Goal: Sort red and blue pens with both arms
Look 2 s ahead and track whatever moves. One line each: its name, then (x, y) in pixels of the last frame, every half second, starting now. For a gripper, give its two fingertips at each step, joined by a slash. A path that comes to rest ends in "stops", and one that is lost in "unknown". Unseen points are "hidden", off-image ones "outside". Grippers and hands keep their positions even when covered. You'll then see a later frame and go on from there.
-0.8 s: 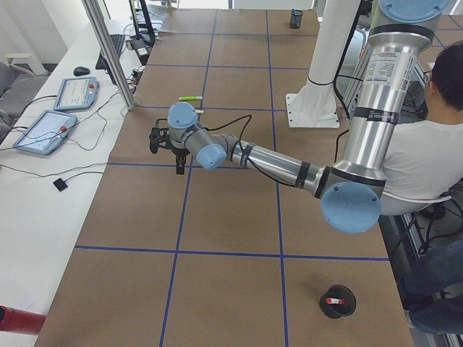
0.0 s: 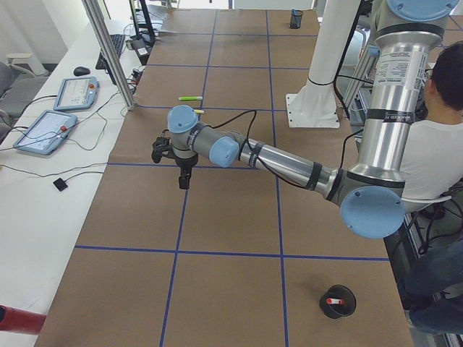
robot's left gripper: (186, 189)/(191, 168) (184, 203)/(193, 182) (188, 218)/(198, 197) stops
robot's right gripper: (210, 5)/outside (213, 11)/(212, 5) (215, 13)/(213, 7) (219, 13)/(218, 7) (221, 14)/(220, 8)

